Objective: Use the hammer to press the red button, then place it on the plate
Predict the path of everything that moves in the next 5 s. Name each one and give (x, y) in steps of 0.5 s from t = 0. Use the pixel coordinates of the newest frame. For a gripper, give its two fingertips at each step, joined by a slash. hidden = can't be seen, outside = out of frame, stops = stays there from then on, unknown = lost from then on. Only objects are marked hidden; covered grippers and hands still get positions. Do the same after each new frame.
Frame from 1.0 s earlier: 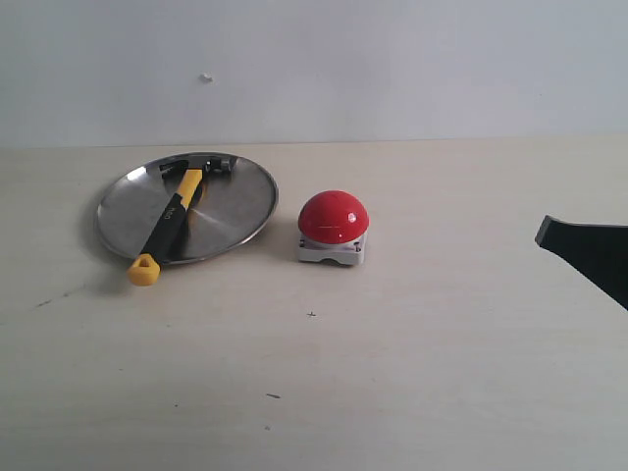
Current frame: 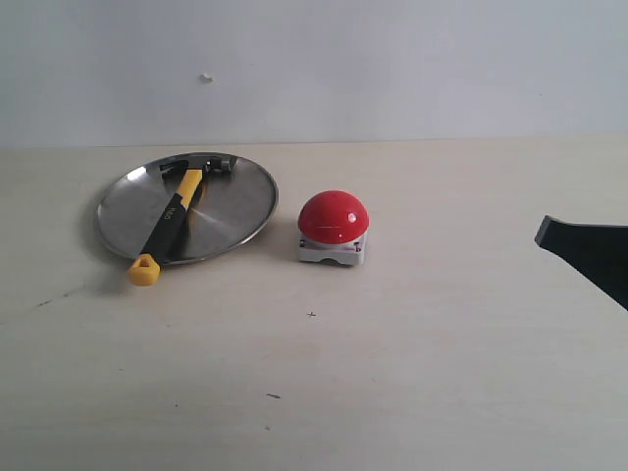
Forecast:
robot's right gripper: (621, 246)/(622, 246) (621, 246)/(622, 246) outside outside outside outside outside outside outside outside outside

